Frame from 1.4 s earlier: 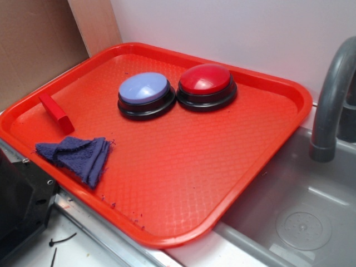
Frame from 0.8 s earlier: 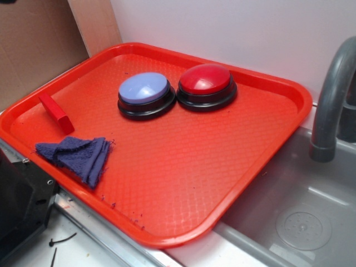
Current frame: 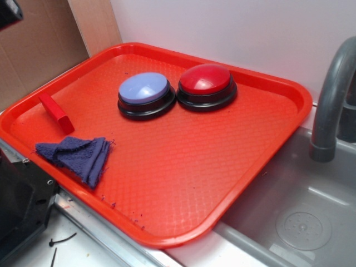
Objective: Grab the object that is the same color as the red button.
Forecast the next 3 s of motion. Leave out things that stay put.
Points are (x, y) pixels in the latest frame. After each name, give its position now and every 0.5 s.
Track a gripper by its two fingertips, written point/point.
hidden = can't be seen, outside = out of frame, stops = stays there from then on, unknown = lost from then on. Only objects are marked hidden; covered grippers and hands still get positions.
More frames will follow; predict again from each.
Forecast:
red rectangular block: (56, 114) (56, 114) (56, 114) (56, 114) (51, 102) (39, 72) (32, 54)
robot's right gripper: outside/(12, 22) outside/(28, 54) (22, 101)/(60, 82) (35, 117)/(71, 101) (50, 118)/(68, 109) (45, 86)/(66, 79) (53, 42)/(73, 38)

